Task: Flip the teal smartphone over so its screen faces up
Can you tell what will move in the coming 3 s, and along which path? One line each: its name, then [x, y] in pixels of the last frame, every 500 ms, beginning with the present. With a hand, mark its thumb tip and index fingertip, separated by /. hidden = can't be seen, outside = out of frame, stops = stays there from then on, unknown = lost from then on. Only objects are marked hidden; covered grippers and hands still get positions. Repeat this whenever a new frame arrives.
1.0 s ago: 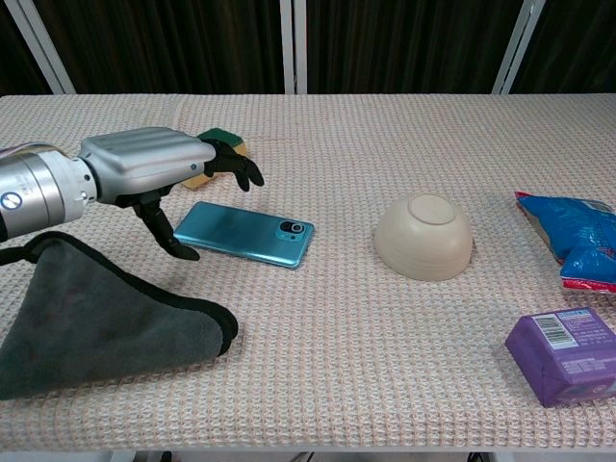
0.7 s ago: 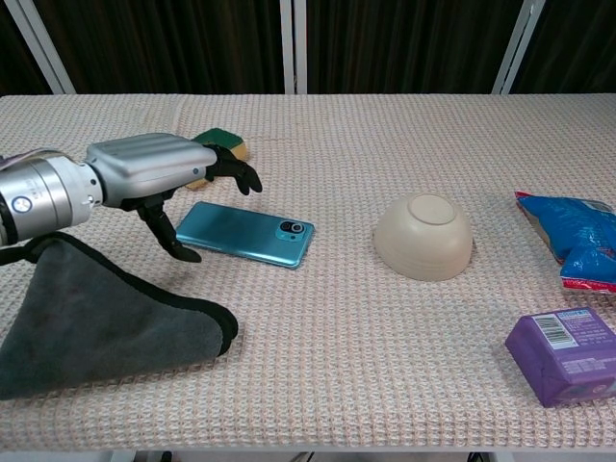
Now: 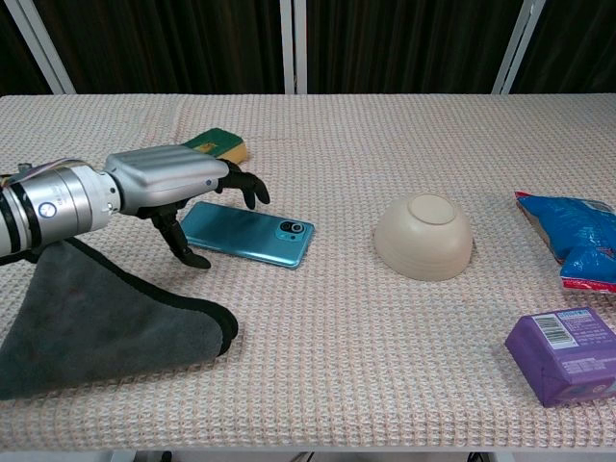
teal smartphone: [244, 234] [245, 233] [252, 231] [252, 201] [243, 203] [247, 212] [247, 212]
silver and black robot hand: [209, 266]/[251, 207] [212, 264]/[249, 211] [230, 250]/[256, 210] [239, 194]/[255, 190] [242, 163]/[264, 159] [213, 156]/[249, 85] [75, 162]/[100, 38]

